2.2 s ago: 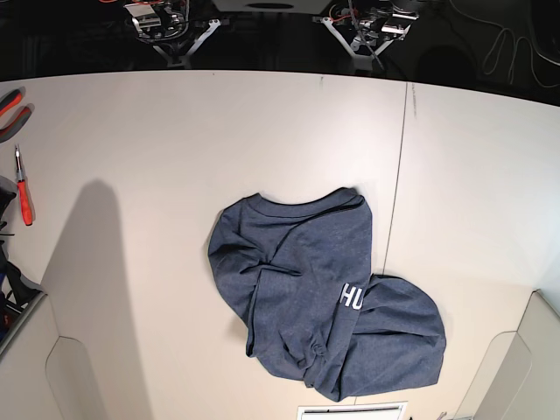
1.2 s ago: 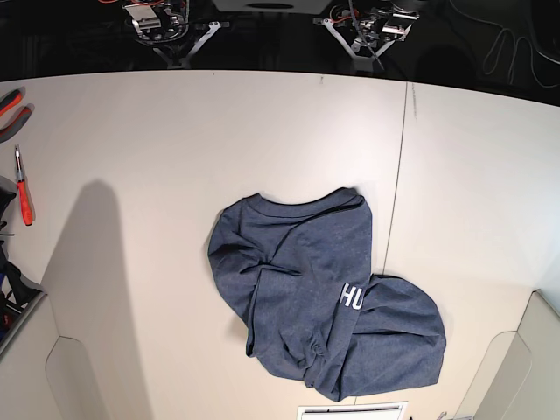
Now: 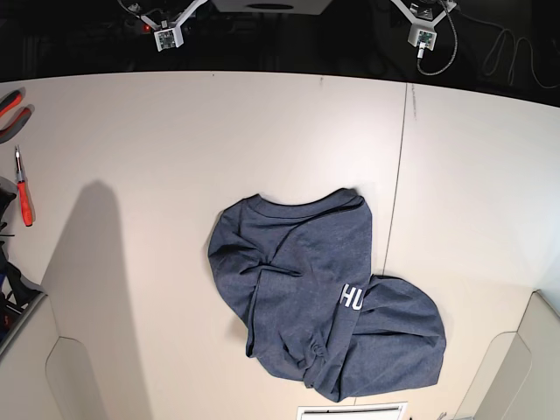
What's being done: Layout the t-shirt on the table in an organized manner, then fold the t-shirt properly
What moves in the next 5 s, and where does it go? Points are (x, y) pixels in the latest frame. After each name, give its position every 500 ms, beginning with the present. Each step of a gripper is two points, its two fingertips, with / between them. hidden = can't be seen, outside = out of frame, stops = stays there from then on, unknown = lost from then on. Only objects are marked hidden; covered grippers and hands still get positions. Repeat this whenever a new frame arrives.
robot's left gripper: (387, 22)/(386, 21) (395, 27)/(395, 27) (391, 74)/(390, 74) (401, 138)/(382, 125) (413, 162)/(392, 149) (414, 159)/(393, 147) (414, 168)/(393, 156) (414, 167)/(393, 156) (414, 168)/(393, 156) (419, 172)/(398, 161) (420, 176)/(399, 165)
robot's right gripper: (190, 31)/(190, 31) (194, 40)/(194, 40) (193, 83)/(192, 83) (204, 164)/(179, 168) (237, 256)/(203, 258) (260, 331)/(230, 333) (253, 326)/(236, 327) (258, 332)/(226, 333) (257, 310)/(233, 311) (247, 321)/(247, 321) (263, 301)/(237, 301)

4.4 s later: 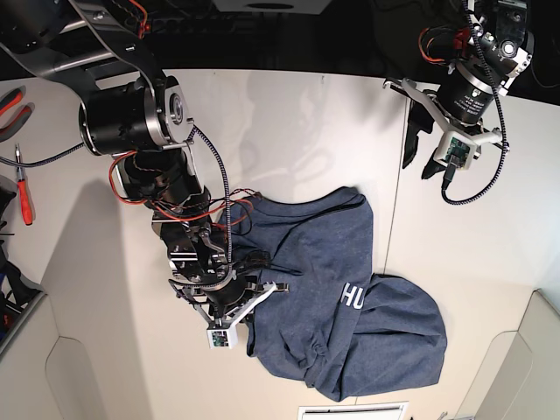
navy blue t-shirt: (326, 296) (326, 296) (327, 296) (329, 295) (335, 294) (335, 293) (333, 294) (320, 297) (300, 285) (297, 284) (296, 283)
robot's left gripper: (417, 169)/(396, 157) (420, 176)/(399, 165) (420, 175)/(399, 164) (420, 175)/(399, 164) (420, 177)/(399, 166) (420, 177)/(399, 166) (420, 178)/(399, 167) (420, 179)/(398, 169) (420, 189)/(399, 179) (419, 231)/(398, 222) (373, 273)/(355, 265)
robot's right gripper: (251, 319)/(250, 319) (263, 303)/(237, 303) (278, 295)/(252, 298) (270, 295)/(269, 295) (301, 294)/(300, 294) (299, 287)/(283, 290) (263, 299)/(262, 299) (194, 334)/(193, 334) (165, 297)/(148, 299) (257, 268)/(256, 269) (200, 235)/(199, 235)

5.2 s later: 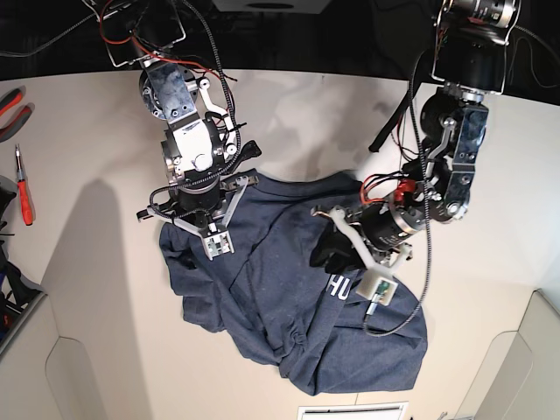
navy blue t-shirt: (296, 283) (296, 283) (296, 283) (296, 283) (297, 283) (305, 277) (339, 248) (357, 224) stops
robot's left gripper: (328, 263)/(311, 255) (281, 261)/(260, 245) (285, 251)/(265, 231) (297, 246)/(276, 227) (300, 251)/(298, 250) (371, 268)/(369, 267) (453, 205)/(451, 205) (449, 181)/(423, 177) (448, 228)/(429, 224) (425, 224)/(424, 224) (386, 168)/(386, 168)
robot's right gripper: (201, 236)/(200, 236) (175, 220)/(174, 220) (175, 220)/(174, 220) (175, 220)/(174, 220) (175, 220)/(174, 220) (163, 219)/(163, 219) (156, 218)/(155, 218) (153, 234)/(152, 234) (255, 296)/(254, 296) (229, 245)/(228, 245) (198, 258)/(198, 258)

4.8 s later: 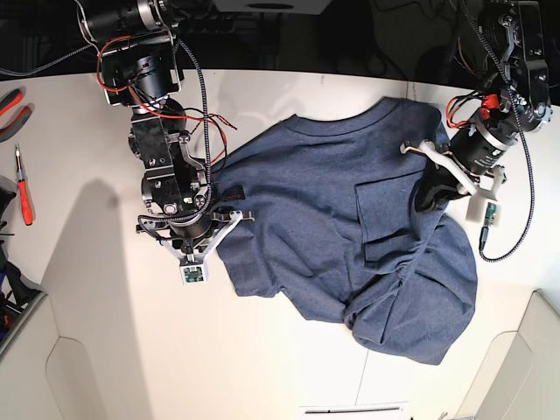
navy blue t-shirt: (356, 224) (355, 224) (344, 226) (318, 230) (301, 233) (294, 233) (285, 234) stops
robot's left gripper: (412, 203)/(412, 202) (373, 154)/(372, 153) (366, 155)/(366, 155) (366, 155)/(366, 154) (366, 150)/(365, 150) (367, 149)/(366, 149) (367, 150)/(366, 149) (367, 150)/(366, 149) (367, 150)/(366, 149) (367, 148)/(366, 148) (367, 138)/(366, 138)
robot's right gripper: (208, 250)/(207, 250) (170, 272)/(169, 272) (243, 265)/(243, 265) (205, 249)/(205, 249) (157, 294)/(156, 294) (171, 271)/(170, 271) (153, 264)/(153, 264) (150, 271)/(149, 271) (128, 272)/(127, 272) (125, 255)/(125, 255) (68, 295)/(68, 295)

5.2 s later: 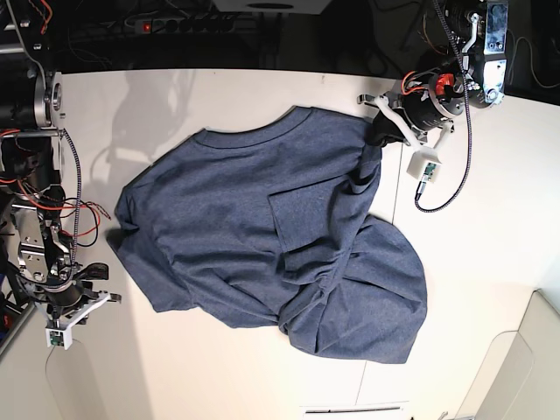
navy blue t-shirt: (281, 234) (281, 234) (277, 234) (276, 234) (274, 234) (268, 232) (267, 232) (264, 233) stops
robot's left gripper: (367, 138)/(366, 138) (367, 138)/(366, 138) (367, 140)/(366, 140) (367, 140)/(366, 140) (367, 140)/(366, 140) (367, 140)/(366, 140) (367, 139)/(366, 139) (367, 141)/(366, 141) (367, 141)/(366, 141) (367, 141)/(366, 141) (365, 150)/(364, 150)
robot's right gripper: (84, 323)/(84, 323) (146, 258)/(145, 258) (136, 262)/(136, 262) (120, 260)/(120, 260) (110, 248)/(109, 248) (62, 319)/(62, 319) (148, 292)/(147, 292) (151, 239)/(150, 239) (101, 247)/(100, 247) (69, 290)/(69, 290) (184, 282)/(184, 282)

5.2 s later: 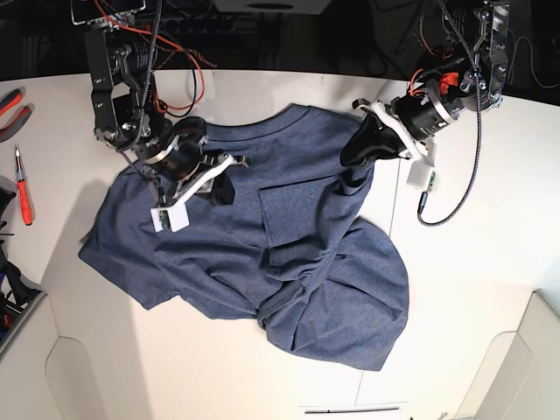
robot's left gripper: (344, 156)/(343, 156) (315, 198)/(300, 185) (281, 193)/(269, 176) (296, 197)/(285, 180) (289, 185)/(278, 168) (295, 193)/(282, 178) (292, 189)/(291, 187) (316, 203)/(314, 202) (303, 214)/(302, 213) (319, 220)/(304, 212) (288, 199)/(271, 178)
robot's right gripper: (222, 213)/(222, 213) (219, 148)/(218, 148) (220, 128)/(219, 128) (199, 115)/(199, 115) stops

